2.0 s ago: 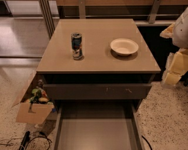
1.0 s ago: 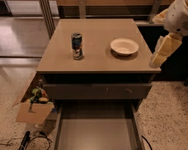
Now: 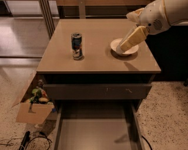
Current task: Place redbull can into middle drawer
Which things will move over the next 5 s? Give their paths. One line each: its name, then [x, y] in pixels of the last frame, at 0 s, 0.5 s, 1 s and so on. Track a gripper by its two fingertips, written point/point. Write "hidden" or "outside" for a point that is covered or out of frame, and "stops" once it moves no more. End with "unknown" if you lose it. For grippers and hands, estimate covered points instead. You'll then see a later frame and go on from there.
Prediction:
robot gripper: [118, 52]/[128, 16] [113, 51]/[121, 17] [104, 56]/[115, 23] [91, 60]/[104, 32] [82, 60]/[99, 35] [77, 56]/[93, 32] [73, 55]/[88, 33] [72, 53]/[84, 36] [72, 49]/[78, 40] [72, 49]/[77, 41] [72, 46]/[77, 38]

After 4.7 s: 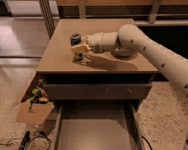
blue and silver Red Bull can: [77, 47] [77, 42] [78, 38] [90, 38] [101, 37] [117, 51] [126, 57] [129, 63] [130, 76] [130, 89] [130, 93]
robot gripper: [72, 49]/[77, 41] [72, 45]/[77, 37] [73, 40]/[78, 32] [84, 41]/[90, 31] [95, 42]/[101, 30] [110, 57]/[117, 44] [118, 64]/[126, 51] [121, 69]/[129, 56] [122, 82]/[129, 68] [123, 95]/[128, 81] [123, 99]/[127, 85]

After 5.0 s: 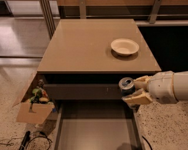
blue and silver Red Bull can: [130, 93] [121, 99] [115, 105] [110, 111] [105, 116] [101, 121] [98, 127] [97, 129] [98, 128] [97, 130] [96, 130]
robot gripper: [123, 99]/[127, 85] [115, 105]/[120, 92] [110, 110]/[114, 99] [105, 115]/[109, 104] [100, 120]/[104, 110] [97, 126]/[100, 116] [93, 131]/[96, 121] [92, 133]/[95, 123] [93, 132]/[96, 123] [93, 132]/[97, 124] [92, 133]/[96, 125]

